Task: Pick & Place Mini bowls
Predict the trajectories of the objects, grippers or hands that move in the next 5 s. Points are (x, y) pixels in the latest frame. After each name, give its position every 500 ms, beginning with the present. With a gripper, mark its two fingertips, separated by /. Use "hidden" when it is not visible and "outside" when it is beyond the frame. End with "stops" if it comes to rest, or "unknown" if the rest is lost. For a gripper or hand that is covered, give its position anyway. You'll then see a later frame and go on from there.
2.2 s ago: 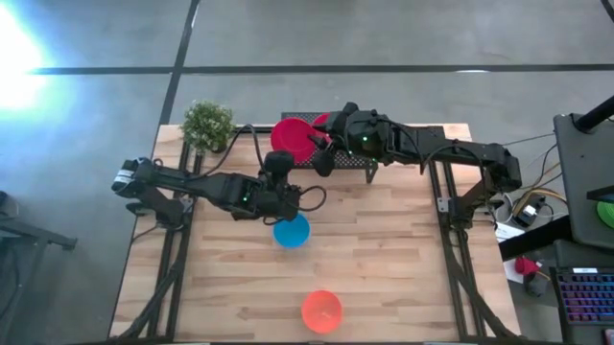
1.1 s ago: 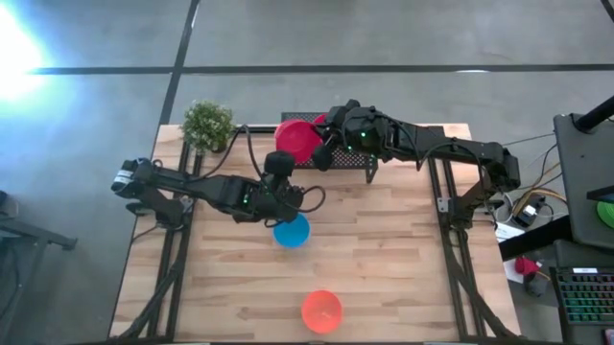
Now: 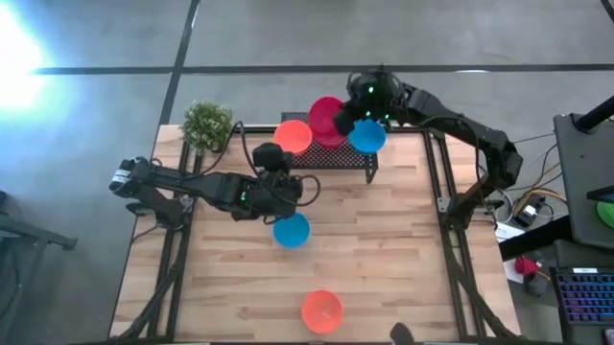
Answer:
crimson mini bowl: (327, 116) (337, 114) (334, 122) (332, 125) (331, 128) stops
blue mini bowl: (292, 230) (292, 230) (292, 230) (292, 230) (292, 230) (292, 230) (292, 230) (292, 230) (292, 230) (295, 230) (306, 230)
robot's left gripper: (290, 150)/(291, 156) (276, 133)/(280, 138) (276, 131)/(280, 137) (276, 131)/(280, 136) (276, 131)/(280, 136) (277, 133)/(281, 139) (266, 152)/(270, 157) (260, 184)/(263, 189) (264, 224)/(264, 225) (273, 231)/(273, 231) (287, 232)/(287, 232)
robot's right gripper: (339, 106)/(339, 106) (349, 106)/(349, 106) (345, 113)/(345, 113) (344, 115)/(344, 115) (340, 118)/(344, 116) (349, 110)/(354, 107) (358, 142)/(358, 142) (355, 162)/(355, 161) stops

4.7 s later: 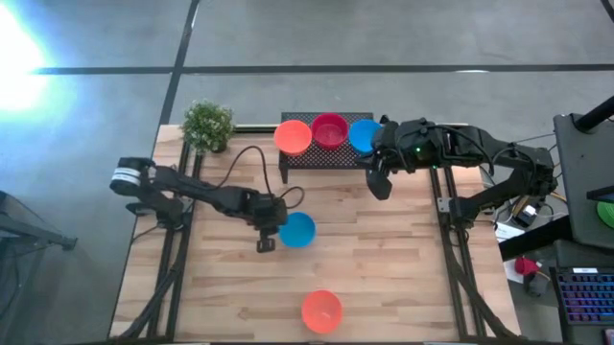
blue mini bowl: (297, 230) (311, 231) (329, 231) (341, 231) (341, 231) (341, 231) (341, 231) (341, 231) (341, 231) (342, 229) (345, 201)
robot's left gripper: (279, 232)/(279, 232) (294, 233)/(294, 233) (311, 233)/(311, 233) (322, 222)/(322, 222) (310, 198)/(310, 198) (291, 175)/(291, 175) (284, 172)/(284, 172) stops
robot's right gripper: (355, 162)/(355, 162) (355, 162)/(355, 162) (355, 162)/(355, 162) (363, 165)/(364, 165) (384, 183)/(384, 182) (371, 199)/(375, 195) (360, 215)/(366, 210) (353, 222)/(358, 217) (349, 224)/(353, 219) (351, 223)/(351, 223) (353, 192)/(353, 192)

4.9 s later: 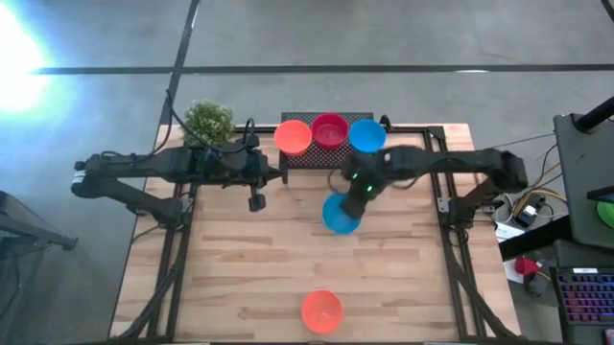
blue mini bowl: (342, 214) (361, 151) (371, 131) (369, 131) stops
robot's left gripper: (282, 174)/(282, 174) (282, 174)/(282, 174) (282, 174)/(282, 174) (282, 174)/(282, 174) (282, 174)/(282, 174) (282, 174)/(282, 174) (282, 174)/(282, 174) (282, 174)/(282, 174) (282, 174)/(282, 174) (282, 174)/(282, 174) (284, 201)/(284, 201)
robot's right gripper: (349, 203)/(349, 203) (373, 143)/(373, 142) (390, 118)/(390, 118) (381, 123)/(381, 123) (380, 123)/(381, 123) (379, 123)/(383, 121) (376, 107)/(380, 104) (379, 112)/(379, 112) (378, 118)/(378, 118) (376, 114)/(376, 114) (378, 177)/(378, 177)

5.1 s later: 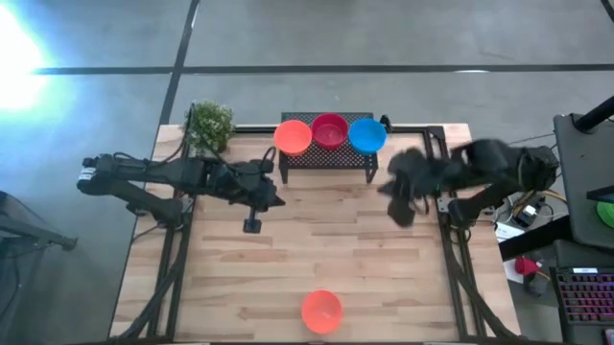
orange mini bowl: (321, 311) (321, 311) (321, 311) (321, 311) (321, 311) (313, 312) (306, 312) stops
robot's left gripper: (284, 203)/(284, 203) (285, 217)/(285, 217) (284, 237)/(284, 237) (280, 250)/(280, 250) (280, 251)/(280, 251) (279, 250)/(279, 250) (277, 252)/(277, 252) (274, 262)/(274, 262) (284, 264)/(282, 271) (289, 289)/(289, 295) (292, 293)/(294, 299)
robot's right gripper: (378, 188)/(378, 188) (378, 249)/(378, 249) (373, 274)/(373, 274) (364, 291)/(364, 291) (352, 308)/(352, 308) (340, 314)/(340, 314) (331, 301)/(331, 300) (345, 265)/(345, 265) (357, 242)/(357, 242) (369, 245)/(369, 245) (373, 249)/(373, 249)

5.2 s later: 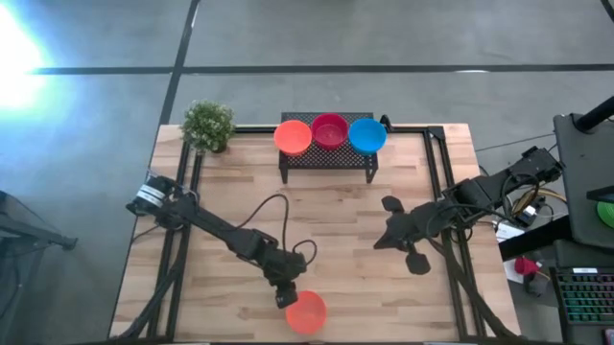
orange mini bowl: (306, 312) (306, 312) (306, 312) (305, 310) (305, 310) (305, 307) (302, 307) (301, 270) (302, 208) (298, 153) (289, 131)
robot's left gripper: (293, 293)/(294, 299) (297, 289)/(299, 294) (299, 288)/(301, 293) (298, 290)/(300, 295) (298, 289)/(300, 294) (298, 290)/(300, 295) (298, 293)/(298, 294) (296, 283)/(297, 283) (298, 215)/(298, 215) (288, 151)/(288, 151) (276, 126)/(276, 126)
robot's right gripper: (375, 249)/(375, 249) (376, 249)/(376, 249) (376, 249)/(376, 248) (375, 248)/(375, 248) (376, 248)/(376, 248) (376, 247)/(376, 247) (375, 245)/(375, 245) (374, 243)/(374, 243) (380, 229)/(380, 229) (392, 217)/(392, 217) (392, 210)/(392, 210)

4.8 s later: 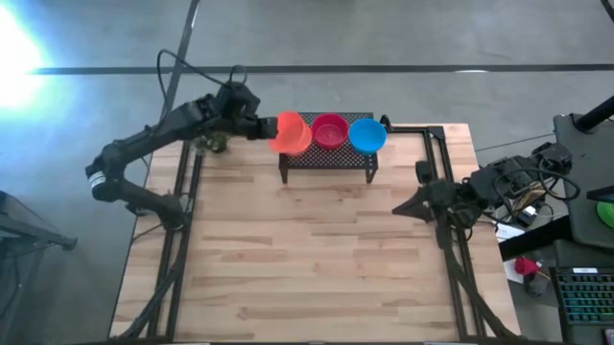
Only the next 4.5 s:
robot's left gripper: (277, 132)/(277, 132) (284, 124)/(284, 124) (278, 121)/(278, 121) (280, 122)/(280, 122) (279, 119)/(282, 121) (279, 115)/(286, 118) (283, 108)/(289, 111) (288, 110)/(289, 111) (286, 115)/(287, 115) (287, 102)/(287, 102)
robot's right gripper: (393, 212)/(393, 212) (391, 200)/(391, 200) (394, 197)/(394, 197) (395, 196)/(395, 196) (395, 196)/(395, 196) (395, 194)/(395, 194) (395, 194)/(395, 193) (395, 194)/(395, 193) (395, 194)/(395, 194) (398, 188)/(398, 188)

